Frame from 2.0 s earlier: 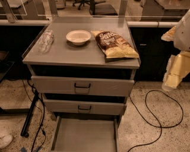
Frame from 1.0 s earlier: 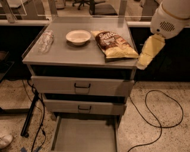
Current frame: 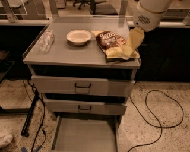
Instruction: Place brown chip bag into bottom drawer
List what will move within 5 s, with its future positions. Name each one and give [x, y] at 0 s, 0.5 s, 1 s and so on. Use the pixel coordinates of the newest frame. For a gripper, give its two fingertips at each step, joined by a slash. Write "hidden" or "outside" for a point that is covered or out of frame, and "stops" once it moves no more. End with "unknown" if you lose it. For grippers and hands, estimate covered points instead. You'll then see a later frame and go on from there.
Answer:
robot gripper: [125, 58]/[142, 23] [108, 54]/[129, 27] [106, 53]/[127, 29] [99, 45]/[121, 26] [98, 44]/[119, 27] [99, 46]/[120, 29] [99, 50]/[120, 33] [98, 52]/[119, 35] [98, 52]/[117, 38] [98, 51]/[114, 41] [98, 51]/[114, 41]

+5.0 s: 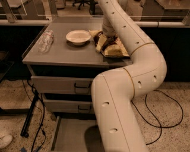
brown chip bag: [112, 44] [111, 44] [110, 42] [111, 39] [114, 30] [116, 26] [118, 22] [120, 22] [122, 23] [125, 23] [128, 23]
robot gripper: [98, 51]/[114, 41] [99, 51]/[112, 42] [104, 48]/[108, 45] [105, 44]/[109, 42] [107, 34]/[111, 31] [109, 29]/[113, 27] [111, 25]/[115, 23] [113, 25]/[117, 23] [115, 26]/[119, 24] [117, 26]/[121, 24] [119, 26]/[123, 23]

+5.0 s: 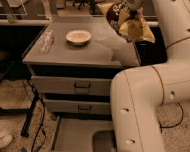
brown chip bag: [128, 23] [128, 20] [131, 20] [135, 17] [138, 12] [139, 9] [136, 10] [139, 9] [141, 6] [138, 7] [134, 15]
robot gripper: [119, 26]/[123, 23] [120, 23]/[124, 21] [122, 22]/[126, 20] [126, 20]/[130, 18] [128, 14]/[132, 12] [128, 11]/[133, 9] [126, 12]/[130, 10] [130, 9]/[134, 7] [131, 5]/[135, 3] [128, 5]/[132, 4] [124, 12]/[128, 10]

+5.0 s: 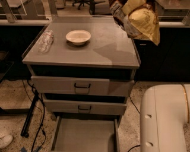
brown chip bag: [134, 15] [130, 26] [127, 38] [122, 50] [115, 64] [108, 78] [100, 96] [94, 108] [89, 113] [86, 121] [86, 123]
robot gripper: [124, 12]/[128, 10] [121, 24]/[125, 23] [118, 37]/[122, 35] [114, 49]/[118, 47] [107, 63]/[111, 61] [101, 77]/[105, 75] [93, 94]/[97, 92] [86, 106]/[90, 104] [82, 110]/[86, 109] [79, 118]/[83, 117] [80, 121]/[83, 119]

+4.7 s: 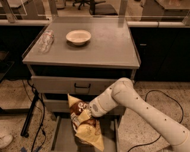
brown chip bag: [85, 123] [86, 124] [87, 127] [87, 130] [86, 132] [83, 137] [83, 138] [84, 139] [86, 139] [85, 139] [84, 138]
robot gripper: [79, 120]/[83, 118] [80, 121]/[84, 120] [81, 124]/[84, 122] [81, 126]/[85, 125] [80, 128]/[83, 126] [78, 133]/[82, 132] [78, 135]/[81, 134] [79, 135]/[82, 134] [82, 136]/[85, 135] stops

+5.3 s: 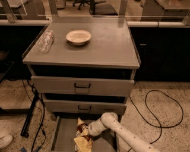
brown chip bag: [84, 138] [85, 135] [87, 132] [87, 133] [86, 133] stops
robot gripper: [80, 135]/[83, 134] [82, 132]/[85, 132] [84, 129]/[87, 128] [84, 129]/[87, 129] [83, 130]/[86, 130] stops

